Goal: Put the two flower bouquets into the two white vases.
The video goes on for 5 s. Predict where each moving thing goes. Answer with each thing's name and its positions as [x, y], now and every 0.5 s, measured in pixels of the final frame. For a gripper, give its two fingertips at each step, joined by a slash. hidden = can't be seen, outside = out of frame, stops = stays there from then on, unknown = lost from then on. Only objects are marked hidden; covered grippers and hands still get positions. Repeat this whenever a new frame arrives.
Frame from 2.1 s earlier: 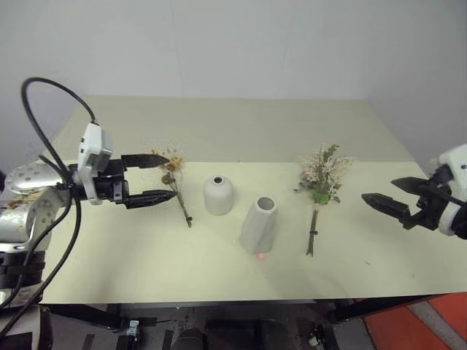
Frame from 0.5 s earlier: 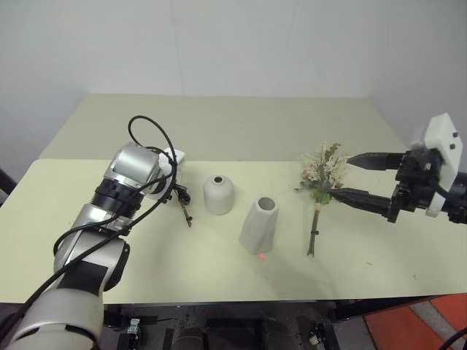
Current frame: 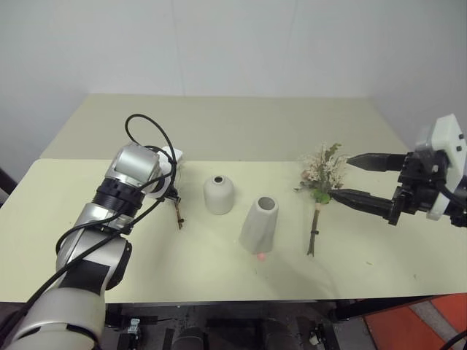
yellow dried flower bouquet: [172, 182] [169, 179] [166, 175] [166, 175] [167, 175] [171, 176] [180, 98] [207, 45] [222, 77] [230, 98] [232, 113]
left gripper: [171, 194]/[176, 195] [165, 164]/[168, 166] [162, 141]/[164, 144] [169, 170]/[175, 175] [153, 184]/[173, 191] [160, 187]/[164, 189] [182, 121]/[183, 125] [215, 73]/[216, 77] [226, 108]/[228, 111] [232, 123]/[234, 126] [233, 134]/[234, 136]
right gripper: [346, 161]/[328, 192] [353, 166]/[333, 195] [360, 171]/[339, 198] [360, 171]/[339, 197] [360, 167]/[339, 193] [363, 170]/[342, 196] [366, 171]/[344, 196] [374, 175]/[349, 201] [375, 176]/[350, 202] [380, 176]/[354, 202] [383, 175]/[356, 201]

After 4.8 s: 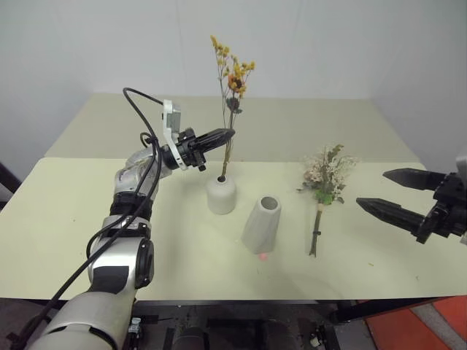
yellow dried flower bouquet: [232, 109] [231, 120] [234, 135] [235, 138] [236, 136] [236, 136] [235, 136] [230, 136] stops
pink rose and white flower bouquet: [321, 188] [321, 188] [321, 188] [321, 188] [321, 188] [321, 186] [323, 155] [325, 61] [295, 72] stops
left gripper: [233, 130]/[235, 133] [232, 139]/[233, 142] [198, 154]/[207, 170] [196, 158]/[203, 182] [203, 158]/[205, 190] [206, 159]/[205, 196] [206, 159]/[206, 195] [208, 156]/[208, 189] [207, 153]/[206, 185] [200, 149]/[199, 181] [194, 145]/[191, 177]
right gripper: [382, 174]/[356, 200] [383, 176]/[356, 203] [380, 185]/[354, 210] [360, 191]/[336, 209] [336, 197]/[314, 205] [317, 200]/[308, 203] [321, 179]/[318, 182] [302, 104]/[298, 108] [276, 124]/[271, 127] [275, 126]/[270, 130] [274, 129]/[269, 132]

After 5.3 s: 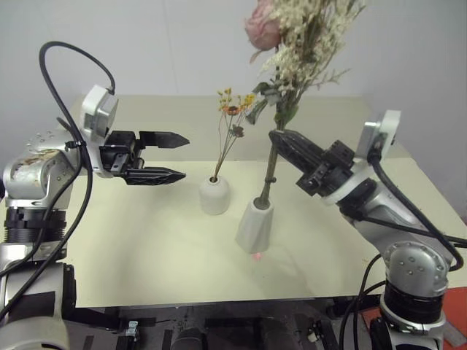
pink rose and white flower bouquet: [294, 74] [286, 83] [285, 81] [291, 74] [293, 73] [300, 69] [305, 69] [299, 79] [292, 94] [289, 118] [287, 141]
left gripper: [190, 142]/[186, 175] [189, 141]/[186, 174] [190, 140]/[187, 174] [191, 141]/[188, 174] [190, 141]/[188, 174] [191, 142]/[188, 175] [191, 143]/[188, 176] [191, 144]/[188, 176] [194, 144]/[193, 176] [203, 146]/[204, 175] [211, 148]/[215, 175]
right gripper: [273, 130]/[269, 133] [268, 139]/[263, 142] [266, 137]/[262, 140] [268, 132]/[264, 135] [270, 130]/[265, 134] [275, 127]/[270, 131] [278, 127]/[274, 131] [275, 137]/[271, 140] [273, 148]/[266, 154] [278, 165]/[262, 175] [284, 181]/[258, 196]

